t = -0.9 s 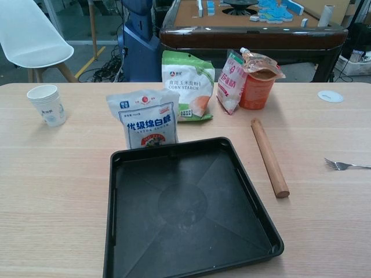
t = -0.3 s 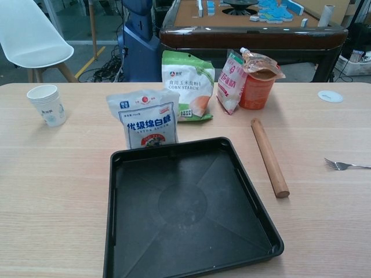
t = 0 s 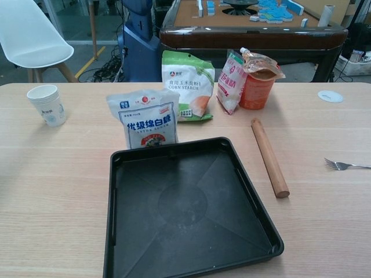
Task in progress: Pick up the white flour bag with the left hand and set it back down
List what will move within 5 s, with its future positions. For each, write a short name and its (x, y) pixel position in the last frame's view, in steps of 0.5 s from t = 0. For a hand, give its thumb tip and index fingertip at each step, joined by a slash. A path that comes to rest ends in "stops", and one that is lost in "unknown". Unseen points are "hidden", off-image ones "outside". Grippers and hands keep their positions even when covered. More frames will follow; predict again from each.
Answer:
white bag with blue print: (147, 120) (147, 120) (147, 120) (148, 122) (151, 125) (152, 122) (152, 119) (157, 99) (160, 104) (152, 114) (141, 128)
five-fingered robot hand: outside (43, 138)/(65, 87) (90, 140)/(106, 95) (126, 141)/(139, 102) (147, 143)/(158, 110) (151, 138)/(161, 113) (154, 134)/(161, 112) (150, 112)/(160, 89) (146, 113)/(160, 91) (138, 120)/(153, 100) (127, 128)/(144, 111)

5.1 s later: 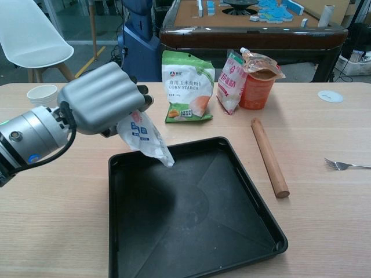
white bag with blue print: (139, 130) (130, 140) (134, 131) (143, 111) (142, 105) (146, 108) (154, 117) (151, 125) (150, 130) stops
black square tray: (187, 211) (187, 211) (187, 211) (187, 211) (187, 211) (187, 211) (190, 218) (190, 220) stops
five-fingered robot hand: (124, 130)/(142, 113) (117, 137)/(135, 122) (123, 133)/(138, 114) (134, 124)/(144, 97) (139, 120)/(144, 100) (144, 122)/(147, 103) (148, 129)/(154, 107) (146, 128)/(154, 102) (140, 119)/(152, 90) (119, 91)/(133, 53) (64, 79)/(79, 31)

